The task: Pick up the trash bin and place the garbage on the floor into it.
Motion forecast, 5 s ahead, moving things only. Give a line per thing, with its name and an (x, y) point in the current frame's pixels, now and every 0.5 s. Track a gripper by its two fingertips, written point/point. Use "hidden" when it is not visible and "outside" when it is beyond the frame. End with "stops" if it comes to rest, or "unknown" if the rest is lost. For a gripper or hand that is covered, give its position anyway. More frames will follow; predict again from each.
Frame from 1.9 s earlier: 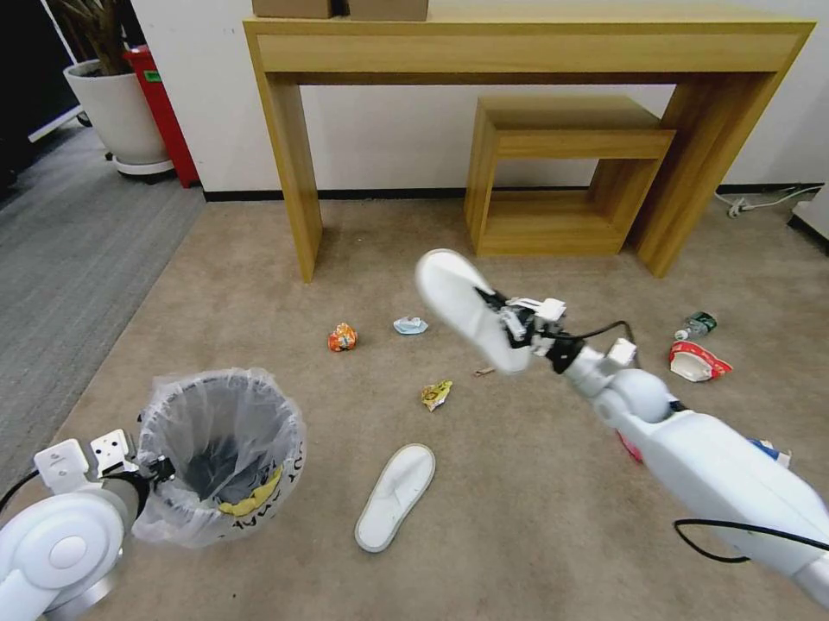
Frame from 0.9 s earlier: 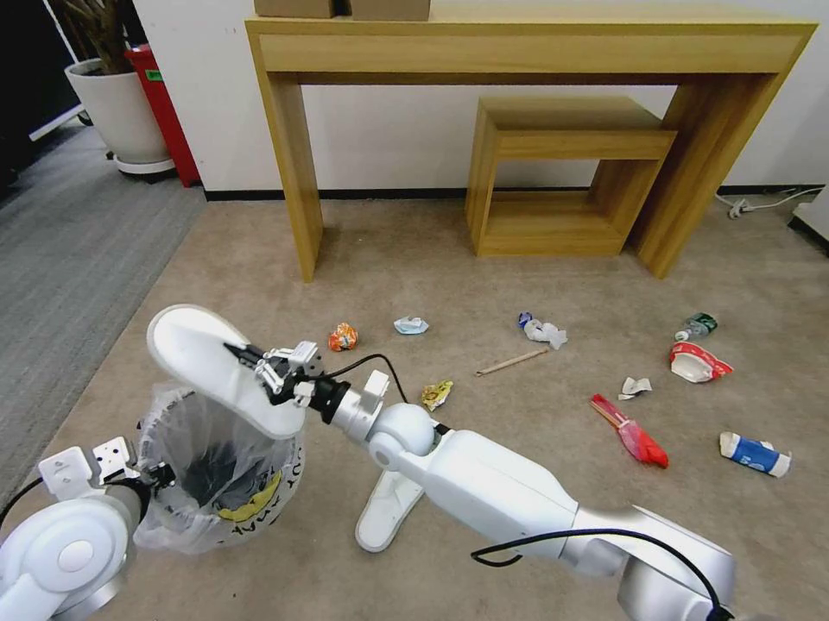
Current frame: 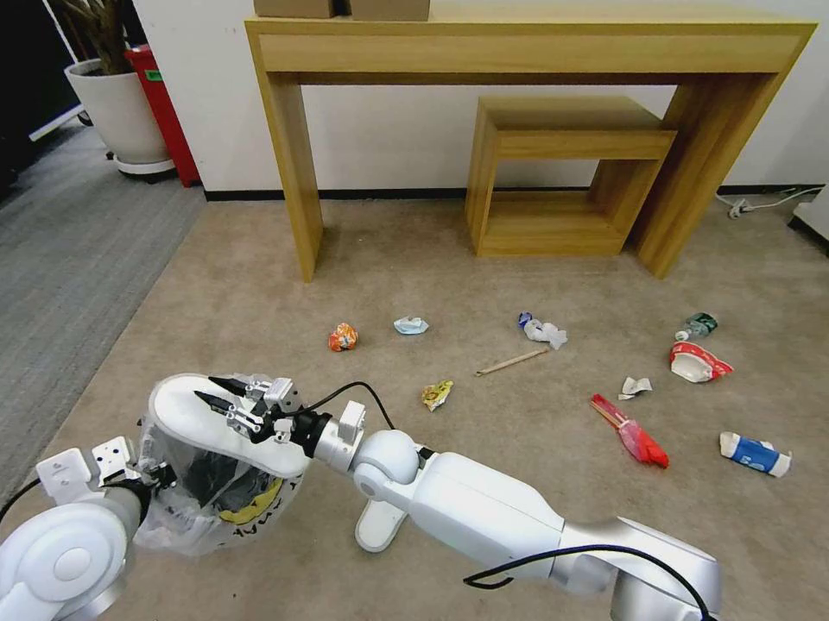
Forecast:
trash bin with plastic liner: (222, 464) (220, 463) (214, 455) (215, 461) (214, 463) (214, 466) (216, 469) (217, 473) (219, 478) (220, 485) (220, 487)
white slipper: (228, 424) (231, 426) (224, 419) (224, 423) (223, 424) (223, 427) (226, 432) (229, 436) (232, 441) (235, 448) (235, 450)
robot's left gripper: (165, 469)/(165, 469) (164, 468)/(164, 468) (158, 464)/(158, 464) (159, 468)/(159, 467) (157, 470)/(158, 469) (157, 472)/(158, 471) (159, 475)/(159, 474) (163, 480)/(163, 480) (161, 484)/(162, 483) (164, 489)/(165, 489) (163, 491)/(164, 491)
robot's right gripper: (214, 381)/(200, 397) (246, 339)/(204, 373) (329, 289)/(281, 306) (357, 290)/(313, 306) (269, 352)/(225, 393) (267, 349)/(222, 390) (412, 340)/(369, 358) (456, 429)/(411, 426) (434, 455)/(390, 447) (441, 468)/(398, 459) (431, 471)/(389, 462)

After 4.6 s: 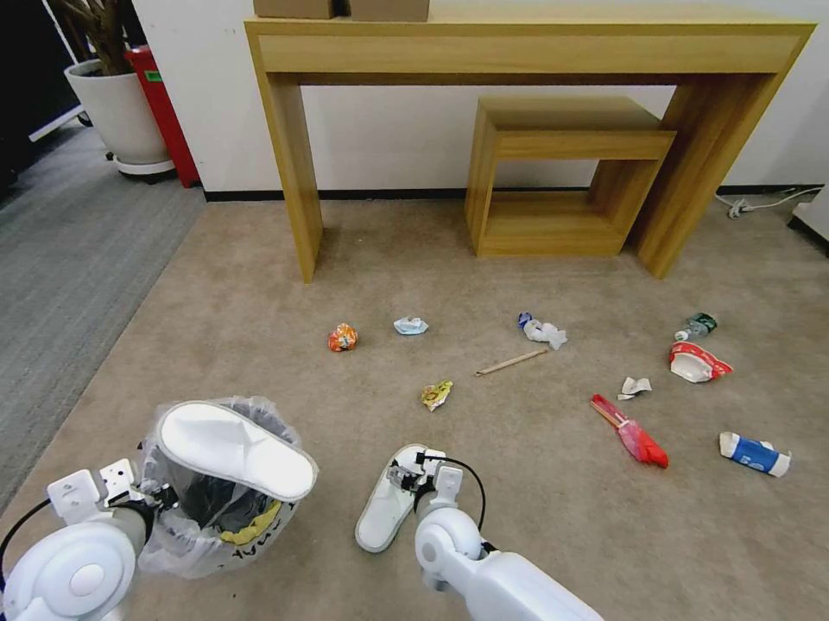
robot's right gripper: (438, 470)/(395, 461) (429, 472)/(387, 463) (425, 479)/(384, 470) (412, 477)/(389, 472) (402, 457)/(402, 457) (414, 471)/(396, 467) (424, 477)/(385, 469) (418, 482)/(377, 474) (417, 483)/(382, 476) (413, 463)/(401, 460) (411, 461)/(408, 461)

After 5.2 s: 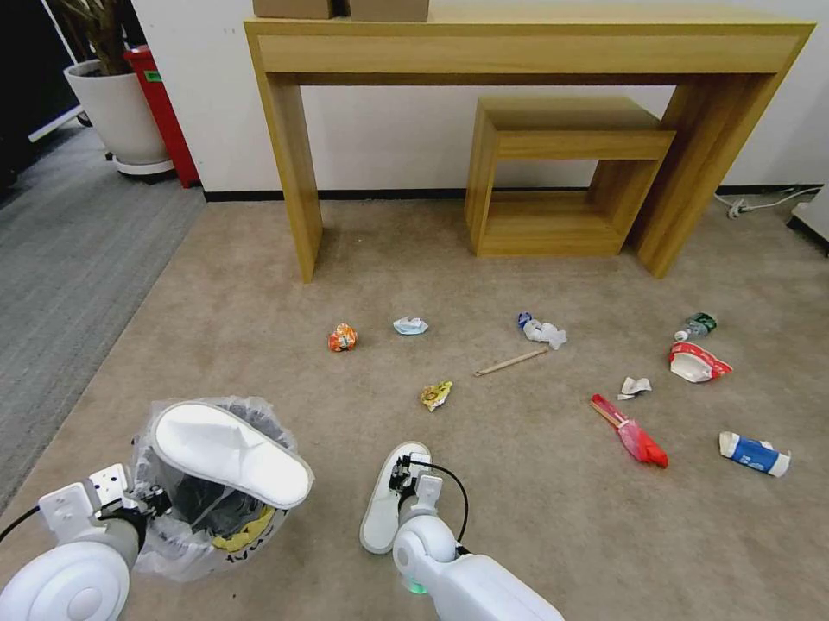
white slipper: (395, 497) (396, 497) (396, 497) (396, 496) (396, 495) (400, 489) (383, 426) (326, 347) (261, 364) (228, 371) (245, 365)
robot's left gripper: (157, 491)/(157, 491) (156, 494)/(157, 494) (158, 493)/(158, 493) (159, 496)/(159, 495) (159, 494)/(160, 494) (160, 492)/(161, 492) (160, 486)/(160, 486) (159, 491)/(159, 491) (160, 485)/(160, 485) (168, 479)/(168, 479) (169, 472)/(169, 472)
robot's right gripper: (412, 462)/(400, 459) (417, 476)/(383, 468) (417, 481)/(376, 472) (423, 483)/(383, 474) (416, 474)/(396, 470) (412, 460)/(412, 460) (393, 403)/(393, 403) (323, 284)/(322, 284) (244, 308)/(244, 308) (246, 347)/(246, 347) (261, 338)/(261, 338)

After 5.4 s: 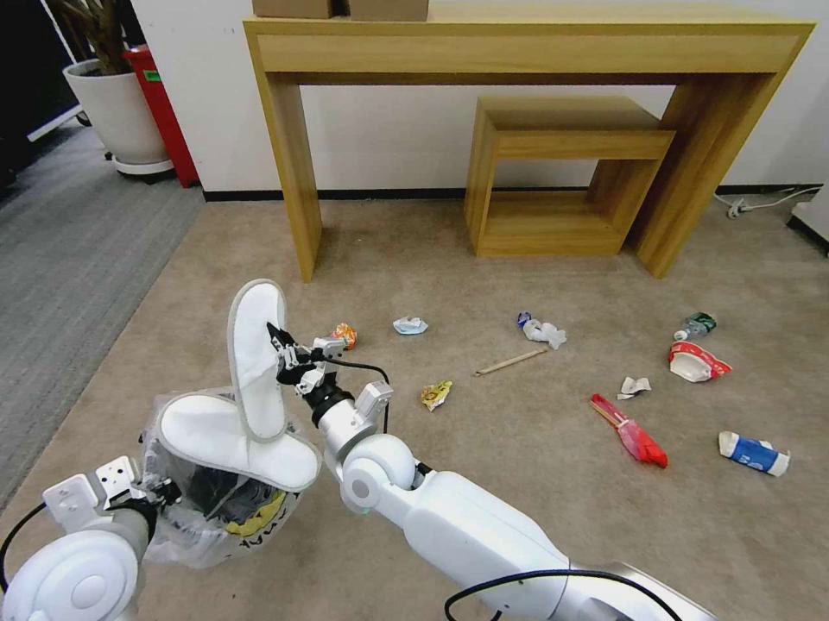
trash bin with plastic liner: (224, 477) (226, 475) (228, 472) (233, 469) (236, 467) (236, 470) (237, 467) (238, 468) stops
white slipper: (237, 441) (239, 442) (240, 442) (244, 440) (247, 439) (247, 445) (246, 448) (249, 446) stops
white slipper: (259, 360) (258, 362) (257, 365) (257, 364) (250, 377) (238, 410) (241, 422) (249, 411) (245, 391) (241, 370) (237, 349)
robot's left gripper: (168, 483)/(168, 483) (171, 476)/(171, 476) (173, 475)/(173, 475) (178, 470)/(178, 470) (182, 470)/(183, 470) (181, 471)/(181, 471) (183, 467)/(183, 467) (184, 470)/(184, 470) stops
robot's right gripper: (270, 327)/(270, 327) (275, 324)/(275, 324) (268, 330)/(267, 330) (265, 329)/(265, 329) (254, 348)/(254, 348) (238, 376)/(238, 377) (242, 386)/(242, 386) (253, 373)/(253, 373) (255, 337)/(255, 337) (252, 316)/(252, 316) (234, 322)/(233, 322)

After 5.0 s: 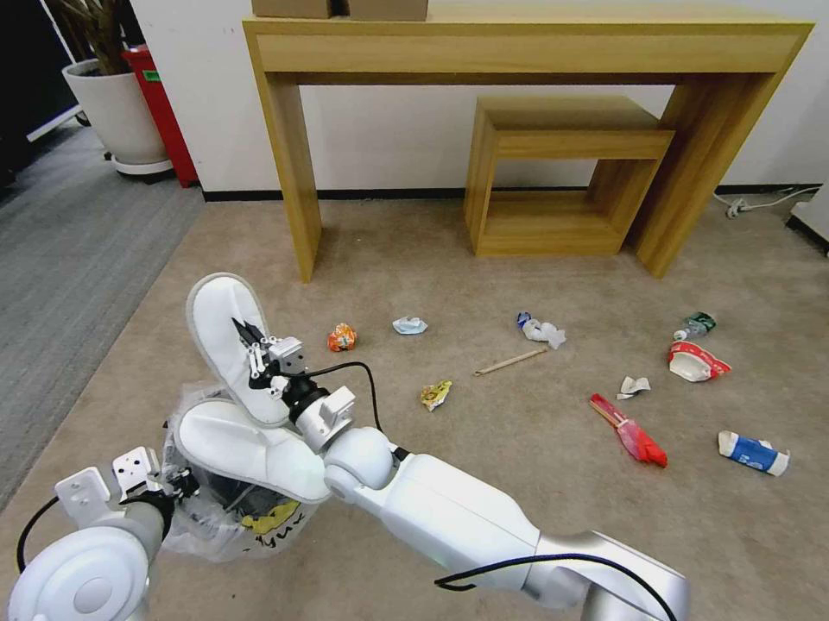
white slipper: (254, 450) (256, 457) (257, 464) (261, 468) (259, 471) (252, 478) (243, 485) (238, 488) (242, 478) stops
white slipper: (237, 349) (226, 368) (216, 387) (202, 394) (194, 390) (194, 406) (196, 426) (199, 440) (213, 429) (224, 424) (229, 427)
robot's right gripper: (234, 322)/(233, 322) (200, 359)/(199, 360) (201, 379)/(201, 379) (181, 385)/(180, 385) (178, 381)/(178, 381) (174, 439)/(173, 439) (178, 425)/(168, 431) (202, 395)/(156, 422) (252, 320)/(187, 346) (296, 313)/(238, 334) (359, 292)/(305, 302)

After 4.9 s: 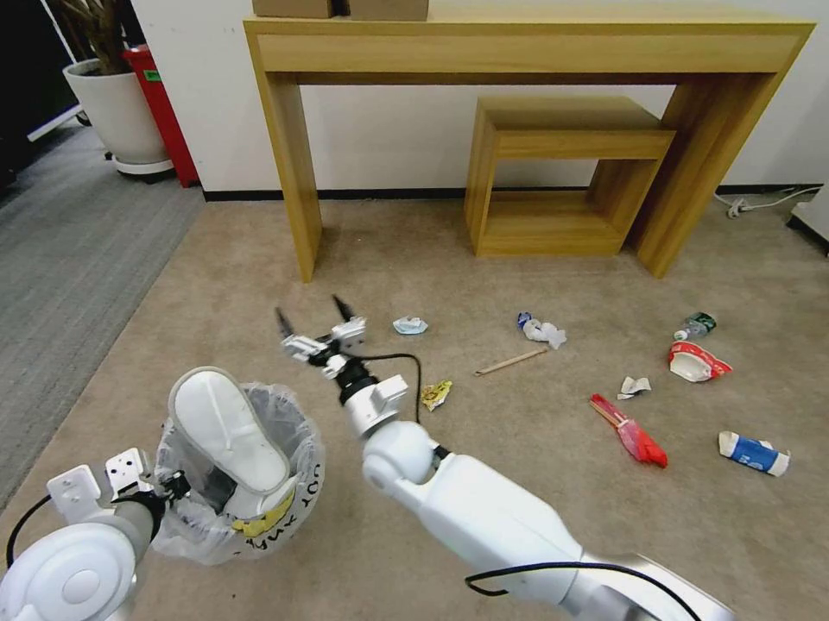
trash bin with plastic liner: (240, 472) (242, 462) (234, 439) (231, 439) (228, 440) (225, 441) stops
white slipper: (245, 479) (250, 470) (242, 444) (240, 444) (238, 444) (235, 445) stops
white slipper: (228, 430) (232, 417) (219, 395) (215, 396) (212, 397) (207, 398) (203, 401) stops
robot's left gripper: (182, 476)/(182, 476) (184, 461)/(184, 461) (175, 446)/(175, 446) (177, 449)/(178, 449) (171, 454)/(171, 453) (166, 449)/(167, 449) (164, 458)/(165, 458) (164, 459)/(164, 459) (161, 458)/(162, 457) (166, 464)/(166, 464) (166, 462)/(167, 462)
robot's right gripper: (340, 296)/(285, 309) (448, 287)/(398, 288) (575, 319)/(525, 311) (585, 322)/(533, 315) (565, 351)/(514, 345) (539, 342)/(487, 341) (533, 338)/(480, 340) (516, 337)/(464, 343) (512, 337)/(461, 344) (502, 342)/(451, 350) (499, 340)/(448, 350)

